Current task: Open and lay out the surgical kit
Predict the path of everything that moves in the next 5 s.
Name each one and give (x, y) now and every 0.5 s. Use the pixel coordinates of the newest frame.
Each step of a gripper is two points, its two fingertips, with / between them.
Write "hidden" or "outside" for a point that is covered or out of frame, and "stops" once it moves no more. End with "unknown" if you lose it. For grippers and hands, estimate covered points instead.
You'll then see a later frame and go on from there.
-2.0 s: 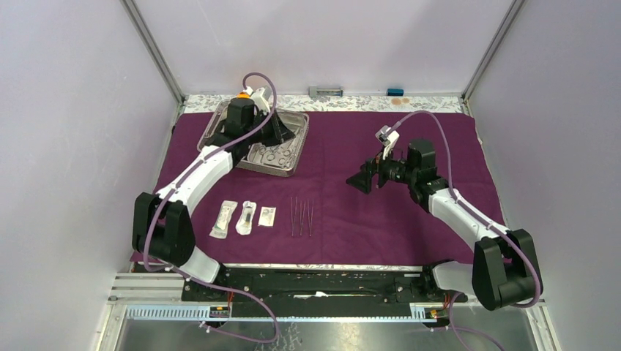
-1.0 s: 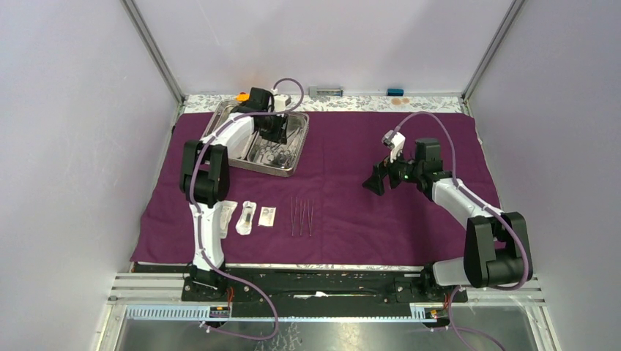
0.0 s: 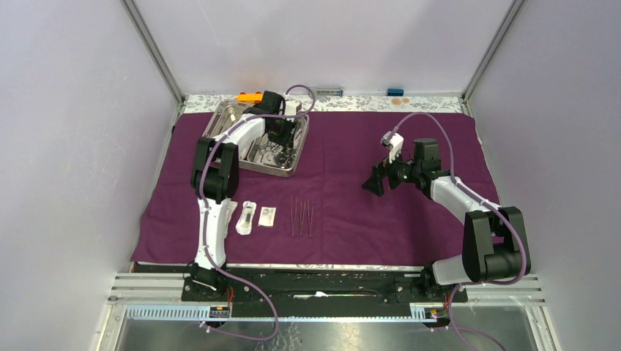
robot's left gripper: (287, 145)/(292, 147) (287, 145)/(289, 145) (288, 145)/(288, 145) (284, 145)/(284, 145) (281, 136)/(281, 136) (278, 131)/(287, 134) (279, 131)/(290, 134) (253, 123)/(265, 125) (230, 117)/(242, 117) (225, 139)/(236, 140) (216, 139)/(228, 139)

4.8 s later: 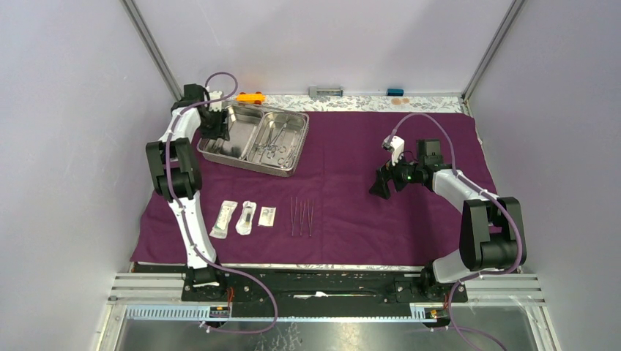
robot's left gripper: (218, 139)/(229, 140) (215, 138)/(223, 139) (216, 139)/(216, 139) (214, 138)/(214, 138) (215, 136)/(215, 136) (227, 135)/(227, 135) (223, 132)/(223, 132) (216, 129)/(216, 129) (217, 133)/(217, 133) (230, 133)/(230, 133) (239, 129)/(239, 129)

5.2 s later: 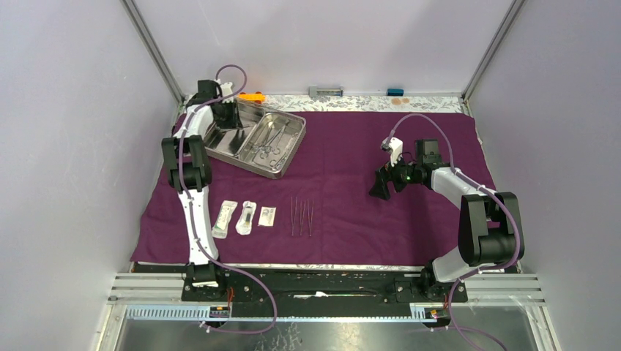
flat steel scalpel handle: (220, 131) (220, 131) (220, 131) (220, 131) (220, 131) (220, 131) (220, 131) (220, 131) (221, 130) (226, 123) (247, 125)
robot's left gripper: (239, 127)/(243, 127) (241, 123)/(250, 124) (240, 128)/(249, 130) (233, 124)/(243, 125) (229, 121)/(240, 121) (231, 116)/(241, 116) (235, 112)/(241, 112) (239, 112)/(240, 112) (239, 112)/(239, 112) (236, 104)/(236, 104) (251, 105)/(251, 105)

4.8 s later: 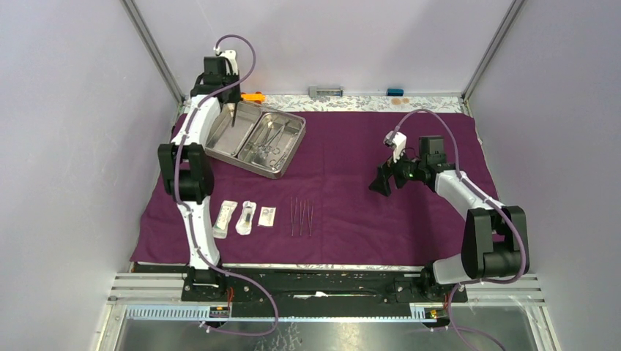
flat steel scalpel handle: (234, 112) (274, 150) (304, 180) (327, 205) (338, 211) stops
robot's left gripper: (240, 96)/(240, 96) (282, 120)/(282, 120) (320, 162)/(320, 162) (330, 193)/(330, 193) (339, 197)/(339, 197) (337, 196)/(337, 196) (337, 197)/(337, 197) (338, 196)/(339, 196) (338, 196)/(339, 196) (338, 196)/(342, 196) (335, 191)/(345, 191)
robot's right gripper: (369, 187)/(383, 173) (377, 171)/(397, 157) (391, 183)/(415, 174) (396, 186)/(421, 177) (394, 187)/(418, 177) stops

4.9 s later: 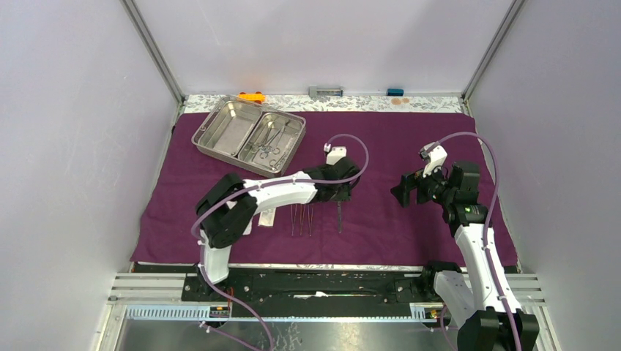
robot's left gripper: (335, 194)/(345, 194) (313, 153)/(330, 154) (245, 116)/(263, 118) (225, 136)/(240, 135) (225, 156)/(237, 155) (225, 158)/(238, 156) (254, 122)/(270, 126) (267, 142)/(282, 148) (272, 143)/(288, 150) (272, 138)/(288, 146) (268, 135)/(282, 140)
robot's right gripper: (391, 189)/(414, 179) (387, 184)/(408, 172) (379, 177)/(396, 163) (375, 184)/(390, 168) (377, 186)/(392, 169) (377, 187)/(393, 170) (379, 188)/(395, 172) stops

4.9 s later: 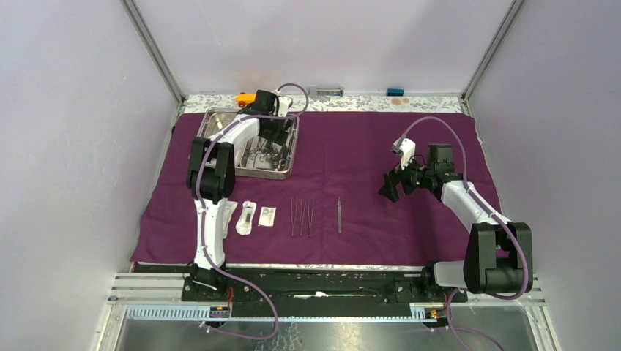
robot's left gripper: (268, 136)/(284, 142) (266, 135)/(277, 138) (262, 134)/(277, 137) (262, 135)/(272, 136) (261, 136)/(268, 137) (262, 136)/(267, 137) (267, 134)/(267, 134) (267, 132)/(267, 132) stops

